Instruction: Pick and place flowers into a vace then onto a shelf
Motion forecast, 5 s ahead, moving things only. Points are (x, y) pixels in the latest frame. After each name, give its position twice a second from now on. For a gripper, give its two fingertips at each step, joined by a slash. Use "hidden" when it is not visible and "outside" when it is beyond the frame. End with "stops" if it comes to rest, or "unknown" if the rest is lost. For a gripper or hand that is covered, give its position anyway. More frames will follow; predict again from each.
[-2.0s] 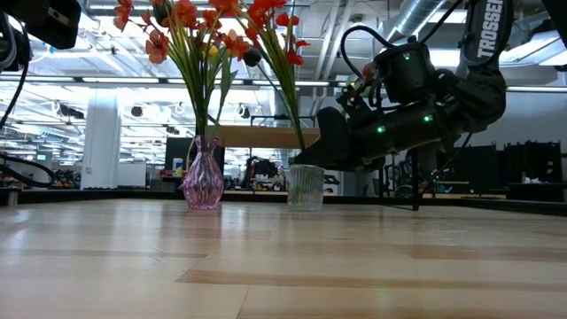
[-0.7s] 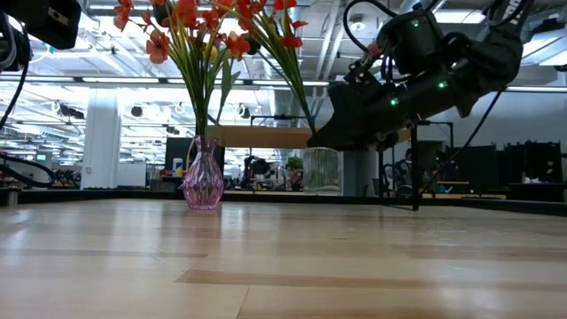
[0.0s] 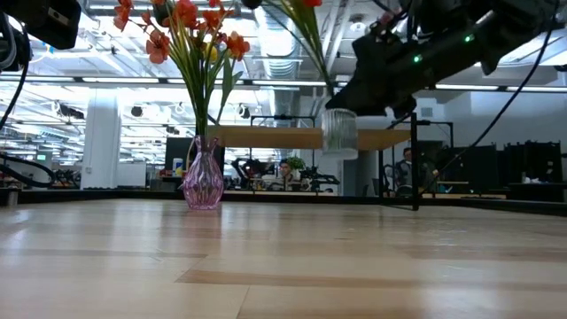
clear ribbed glass vase: (339, 135) (352, 113) (356, 114) (355, 111) (348, 101) (340, 112) (333, 120) (331, 116) (332, 118) (317, 127) (322, 113)
small bouquet of red flowers and tulips: (317, 19) (335, 4) (339, 7) (340, 5) (337, 1) (327, 8) (319, 14) (318, 12) (313, 9) (298, 23) (306, 12)
robot's right gripper: (328, 108)/(335, 112) (341, 87)/(347, 94) (346, 89)/(352, 95) (346, 88)/(352, 94) (340, 76)/(346, 83) (324, 93)/(330, 100) (325, 96)/(332, 103) (323, 91)/(330, 98) (322, 93)/(329, 101) (307, 103)/(314, 110) (313, 89)/(321, 96)

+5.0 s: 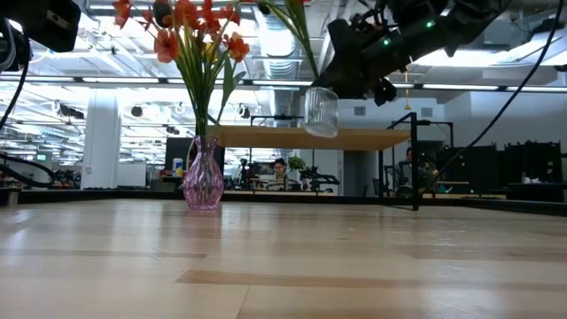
clear ribbed glass vase: (322, 113) (324, 103) (327, 93) (328, 85) (321, 83) (315, 81) (310, 57) (310, 47) (311, 47) stops
small bouquet of red flowers and tulips: (306, 12) (310, 9) (314, 5) (316, 2) (308, 1) stops
robot's left gripper: outside outside outside outside outside outside outside outside outside (131, 83)/(125, 71) (168, 104)/(170, 96)
robot's right gripper: (313, 89)/(321, 96) (320, 73)/(327, 81) (326, 63)/(333, 71) (320, 67)/(327, 75) (307, 62)/(314, 70) (308, 57)/(315, 65) (304, 33)/(310, 41) (303, 21)/(309, 29) (304, 24)/(310, 32) stops

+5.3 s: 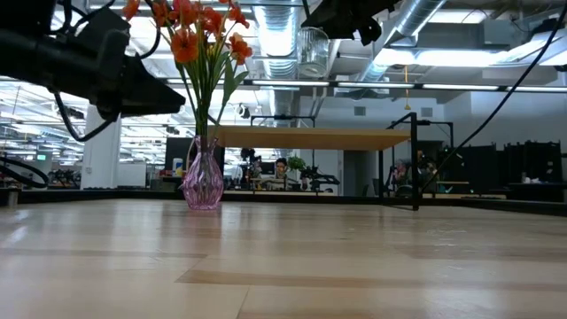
clear ribbed glass vase: (313, 51) (313, 52) (313, 52) (313, 52) (313, 52) (313, 52) (315, 35) (328, 37) (348, 59) (358, 87) (358, 95)
small bouquet of red flowers and tulips: (305, 0) (305, 0) (305, 0) (305, 0) (305, 0) (305, 0) hidden hidden (330, 0) (346, 10) (346, 20)
robot's left gripper: (179, 106)/(184, 99) (188, 102)/(195, 98) (194, 99)/(202, 95) (201, 99)/(208, 95) stops
robot's right gripper: (305, 28)/(311, 35) (305, 28)/(311, 35) (305, 28)/(311, 35) (305, 28)/(311, 35) (305, 28)/(311, 35) (305, 29)/(311, 36) (305, 15)/(312, 22) outside/(325, 5) (338, 41)/(344, 46) (351, 71)/(357, 76) (351, 77)/(356, 81)

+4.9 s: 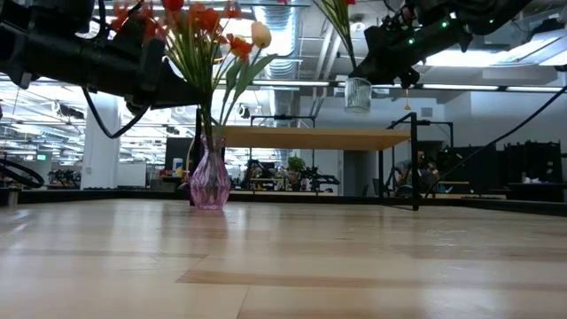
clear ribbed glass vase: (358, 95) (358, 96) (361, 105) (364, 113) (365, 117) (366, 118) (367, 119) (367, 120) (369, 120) stops
small bouquet of red flowers and tulips: (346, 19) (346, 20) (347, 30) (348, 39) (349, 43) (349, 43) (349, 44) (351, 44) stops
robot's left gripper: (205, 99)/(206, 98) (203, 100)/(208, 97) (204, 102)/(209, 97) (204, 102)/(209, 97) (201, 102)/(206, 97) (175, 102)/(177, 93) (150, 81)/(143, 64) stops
robot's right gripper: (351, 77)/(356, 81) (351, 77)/(357, 82) (356, 84)/(362, 88) (358, 99)/(364, 103) (358, 99)/(364, 103) (358, 99)/(364, 103) (357, 101)/(364, 105) (358, 102)/(365, 106) (357, 101)/(367, 107) (361, 100)/(371, 105) (367, 98)/(376, 103)

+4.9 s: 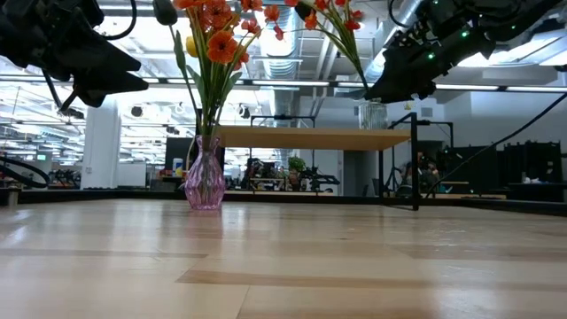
robot's left gripper: (147, 84)/(140, 67) (147, 84)/(140, 67) (147, 84)/(140, 67) (147, 84)/(140, 67) (142, 96)/(135, 81) (141, 112)/(138, 100) (145, 123)/(144, 112) (160, 133)/(161, 130) (171, 137)/(172, 133) (181, 135)/(182, 129) (184, 136)/(184, 132)
robot's right gripper: (366, 97)/(374, 102) (370, 100)/(378, 104) (380, 91)/(388, 96) (393, 81)/(401, 88) (396, 46)/(401, 59) (404, 34)/(405, 38) (419, 29)/(421, 32) (437, 26)/(437, 26) (436, 24)/(437, 26) stops

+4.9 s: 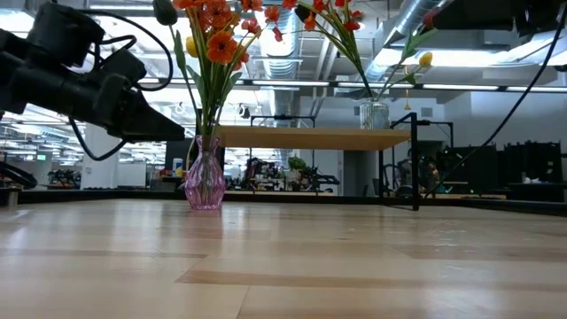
pink glass vase: (205, 176) (206, 176) (207, 176) (207, 176) (207, 176) (208, 176) (208, 176) (213, 167) (212, 138) (211, 106) (216, 75)
leafy bouquet of orange flowers and tulips: (210, 67) (210, 67) (211, 67) (211, 67) (212, 67) (212, 68) (213, 68) (210, 55) (198, 31) (189, 10) (195, 2)
robot's left gripper: (184, 136)/(184, 131) (186, 135)/(184, 132) (200, 139)/(199, 136) (209, 140)/(210, 138) (214, 138)/(215, 137) (214, 140)/(214, 139) (214, 140)/(214, 139) (217, 131)/(217, 128) (217, 110)/(217, 105) (203, 75)/(203, 66) (212, 40)/(215, 34)

